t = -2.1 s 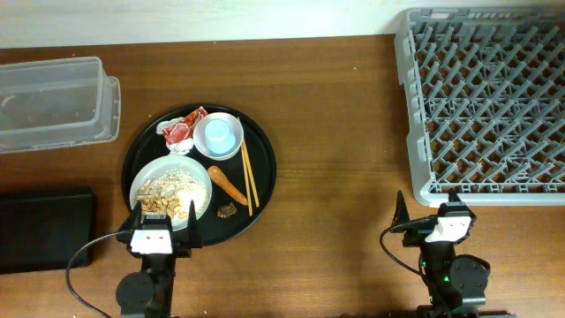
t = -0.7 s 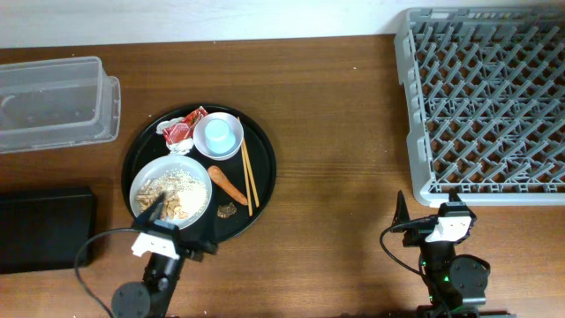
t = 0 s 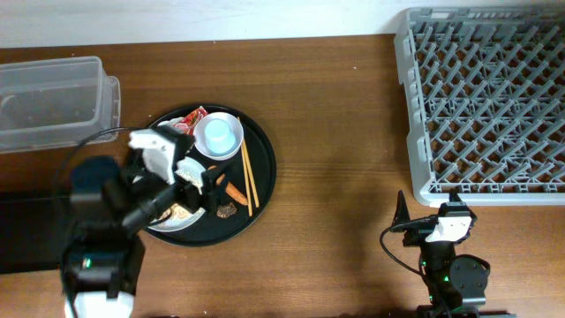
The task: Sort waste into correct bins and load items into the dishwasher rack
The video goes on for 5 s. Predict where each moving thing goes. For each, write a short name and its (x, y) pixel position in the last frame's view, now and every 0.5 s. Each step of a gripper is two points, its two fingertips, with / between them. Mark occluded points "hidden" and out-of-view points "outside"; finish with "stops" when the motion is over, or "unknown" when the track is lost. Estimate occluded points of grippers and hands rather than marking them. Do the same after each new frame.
white plate: (170, 193) (170, 193) (170, 193) (170, 193) (168, 192) (166, 191) (146, 172) (76, 169) (28, 199) (20, 210) (20, 204)
rice and food scraps: (171, 195) (171, 195) (171, 195) (171, 195) (169, 195) (167, 195) (145, 176) (77, 173) (31, 209) (34, 236) (40, 240)
crumpled white napkin: (176, 136) (176, 136) (176, 136) (176, 136) (174, 136) (167, 142) hidden (166, 145) stops
robot's left gripper: (195, 138)/(234, 160) (174, 175)/(214, 166) (188, 195)/(209, 192) (198, 193)/(217, 192) (205, 196)/(209, 196) (204, 185)/(204, 185) (189, 173)/(189, 173) (118, 139)/(118, 139) (39, 163)/(39, 163) (11, 166)/(11, 166) outside

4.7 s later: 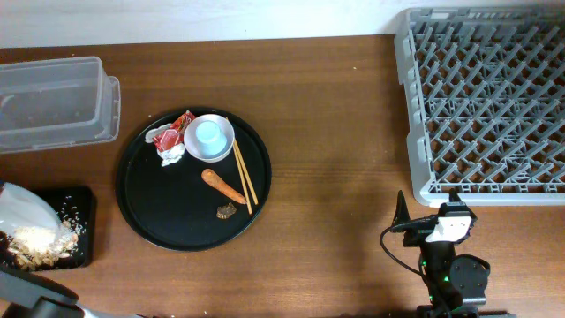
white plate: (22, 212) (19, 199) (33, 188) (96, 180) (157, 180) (160, 189) (163, 194) stops
robot's left gripper: (1, 184)/(1, 184) outside outside (122, 145)/(122, 145) (200, 171)/(200, 171) (199, 183)/(199, 183) (195, 187)/(201, 186) (195, 176)/(201, 175) (67, 177)/(72, 173) (5, 221)/(7, 217) (118, 139)/(148, 113)

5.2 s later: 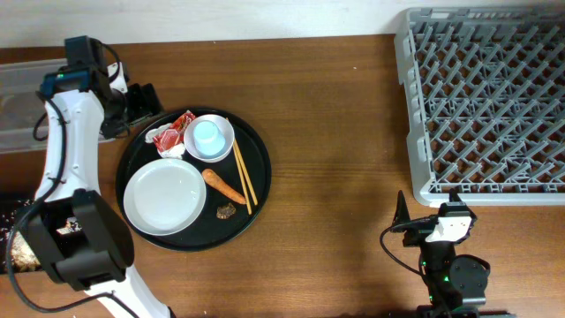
red wrapper: (174, 132) (174, 132) (174, 132) (177, 127) (93, 53) (48, 71) (73, 100) hidden (78, 106) stops
robot's left gripper: (129, 125)/(163, 109) (148, 142)/(171, 130) (157, 139)/(168, 133) (164, 141)/(164, 141) (87, 85)/(87, 85) (48, 104)/(48, 104) (57, 112)/(68, 98) (139, 106)/(156, 96) (156, 137)/(174, 131) (172, 145)/(172, 145) (77, 48)/(77, 48)

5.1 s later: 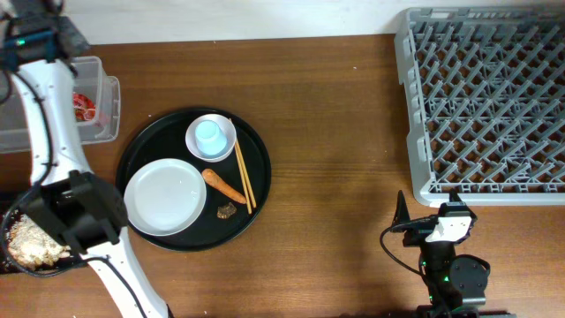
robot's left gripper: (59, 46)/(59, 46) (9, 89)/(44, 61) (136, 48)/(157, 21) (157, 108)/(203, 93) (162, 139)/(211, 127) (210, 198)/(243, 195) (215, 209)/(244, 207) (216, 212)/(242, 210) (218, 210)/(235, 209) (191, 169)/(209, 165) (38, 210)/(48, 192)

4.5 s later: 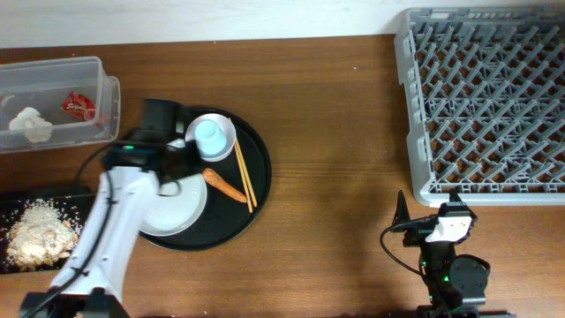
robot's left gripper: (180, 166)/(198, 161) (36, 216)/(45, 198) (25, 244)/(36, 213) (151, 172)/(161, 147) (206, 186)/(229, 169) (210, 193)/(229, 173) (216, 196)/(234, 176) (221, 195)/(230, 184) (219, 194)/(231, 180) (221, 192)/(230, 182) (223, 193)/(229, 186)

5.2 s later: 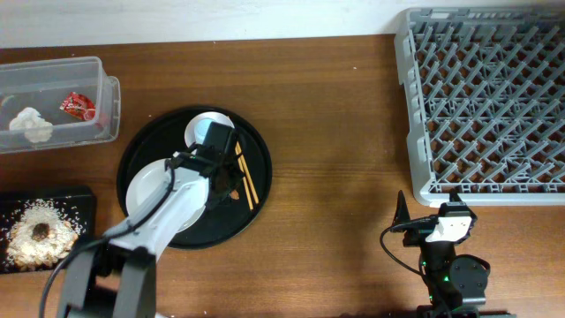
orange carrot: (218, 181) hidden hidden hidden hidden (19, 223) stops
robot's left gripper: (221, 188)/(228, 182) (156, 174)/(160, 165) (62, 197)/(61, 186) (13, 220)/(14, 209) (32, 212)/(39, 180) (167, 158)/(183, 136) (130, 164)/(166, 137) (94, 197)/(122, 158) (76, 205)/(96, 162) stops
robot's right gripper: (402, 192)/(449, 190) (402, 192)/(449, 190) (402, 192)/(449, 190) (402, 192)/(449, 190) (402, 192)/(449, 190) (402, 192)/(449, 190) (402, 192)/(449, 190) (391, 191)/(436, 182) (382, 213)/(388, 193) (379, 160)/(410, 163) (224, 179)/(266, 168)

